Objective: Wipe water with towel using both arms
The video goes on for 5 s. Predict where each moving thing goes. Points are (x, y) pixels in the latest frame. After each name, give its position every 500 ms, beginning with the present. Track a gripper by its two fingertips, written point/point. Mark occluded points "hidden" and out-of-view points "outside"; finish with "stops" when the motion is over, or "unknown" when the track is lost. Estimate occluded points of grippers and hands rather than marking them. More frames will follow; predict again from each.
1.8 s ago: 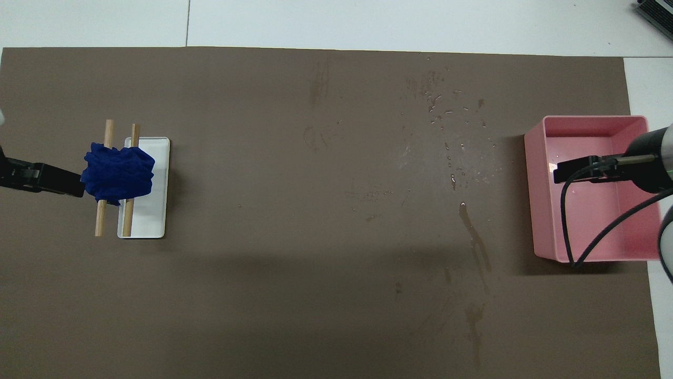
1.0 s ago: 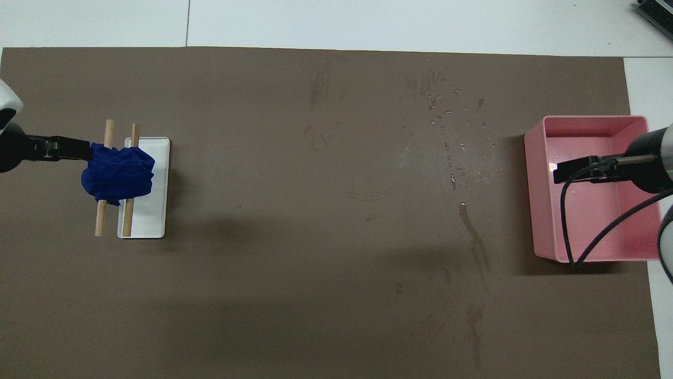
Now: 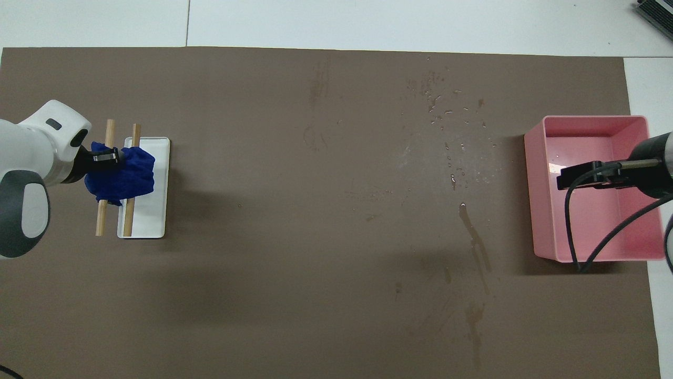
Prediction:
blue towel: (120, 173) (145, 171) (189, 169) (303, 164) (361, 158) (384, 158) (385, 161) (384, 163) (383, 164) (381, 167) (387, 182)
robot's left gripper: (118, 161)/(90, 166) (101, 164)/(89, 166) (179, 152)/(172, 161) (291, 145)/(290, 159) (346, 143)/(348, 157) (369, 146)/(371, 160) (370, 141)/(374, 155) (371, 140)/(374, 154) (371, 140)/(374, 154) (371, 136)/(376, 158) (328, 120)/(319, 171)
robot's right gripper: (616, 182)/(561, 183) (616, 183)/(561, 183) (610, 183)/(556, 183) (526, 189)/(483, 167) (425, 180)/(405, 134) (399, 160)/(398, 106) (375, 185)/(367, 136) (386, 171)/(379, 136) (380, 157)/(379, 150) (379, 157)/(378, 151) (381, 162)/(379, 157)

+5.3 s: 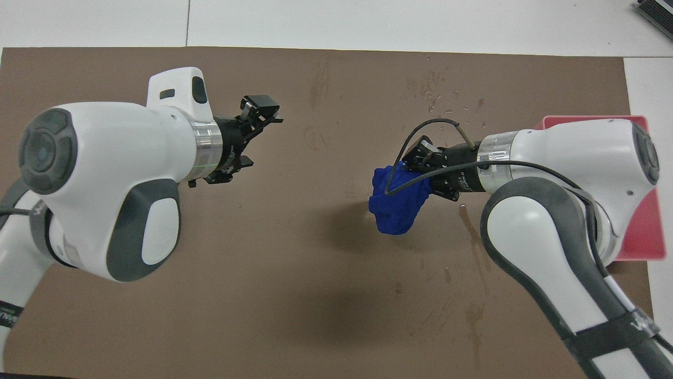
blue towel: (399, 198) (450, 209) (457, 204) (456, 202) (456, 207) (464, 235) (465, 239) (464, 234) (463, 230) (460, 200) (469, 178)
robot's left gripper: (277, 116)/(252, 157) (177, 136)/(128, 141) (85, 164)/(30, 156) (71, 178)/(9, 170) (83, 185)/(23, 178) stops
robot's right gripper: (401, 174)/(397, 170) (462, 189)/(457, 189) (470, 182)/(465, 183) (462, 180)/(457, 181) (469, 200)/(464, 200) (480, 227)/(475, 227) (480, 245)/(475, 244) (464, 231)/(460, 231) (459, 184)/(455, 185) (454, 143)/(450, 143) (480, 127)/(475, 128)

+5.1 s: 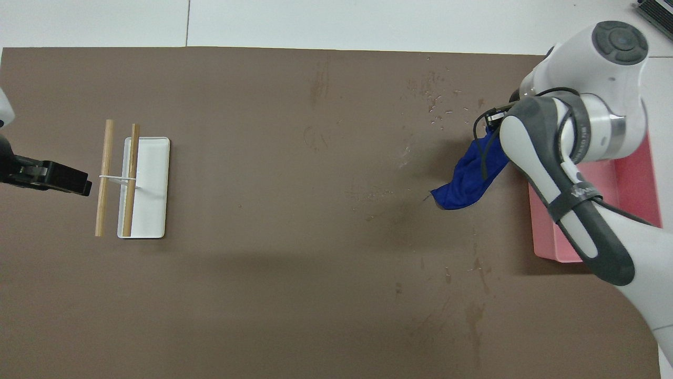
blue towel: (473, 174) (538, 183) (603, 193) (642, 198) (607, 192) (583, 195) stops
robot's right gripper: (500, 126)/(495, 127) (616, 145)/(609, 147) outside (653, 157)/(647, 160) (667, 152)/(641, 165) outside/(626, 164) (672, 187)/(615, 199) (664, 187)/(605, 199) (650, 186)/(591, 199) (661, 180)/(603, 190) (655, 175)/(597, 186)

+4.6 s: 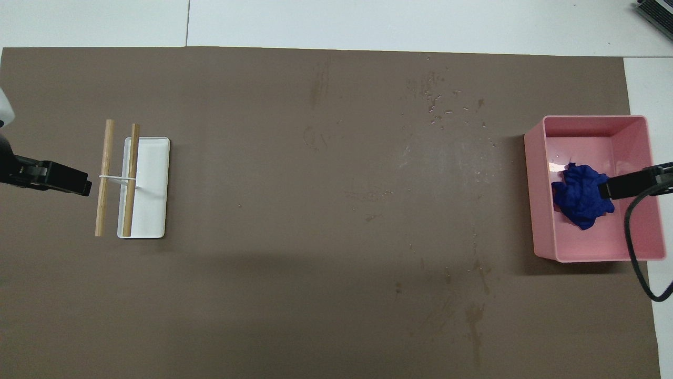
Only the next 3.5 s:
robot's right gripper: (658, 179)/(600, 189) (657, 175)/(598, 185) (657, 171)/(598, 179) outside/(628, 177) outside/(626, 176) stops

